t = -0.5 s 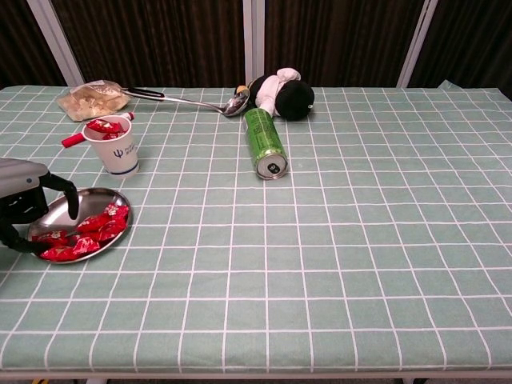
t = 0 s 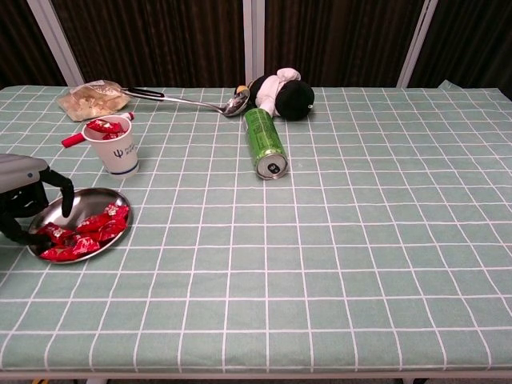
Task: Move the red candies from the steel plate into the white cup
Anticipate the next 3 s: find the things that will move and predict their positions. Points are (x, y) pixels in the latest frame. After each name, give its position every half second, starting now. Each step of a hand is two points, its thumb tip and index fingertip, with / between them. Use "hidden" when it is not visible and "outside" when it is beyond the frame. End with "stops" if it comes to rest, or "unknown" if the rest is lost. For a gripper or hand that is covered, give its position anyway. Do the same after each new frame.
red wrapped candy: (54, 234) (56, 231) (58, 192) (77, 132) (94, 126) (100, 130) (100, 130)
black robot hand: (48, 239)/(66, 215) (53, 238)/(67, 218) (58, 200)/(67, 183) (79, 139)/(84, 123) (92, 131)/(99, 117) (80, 120)/(99, 103) outside

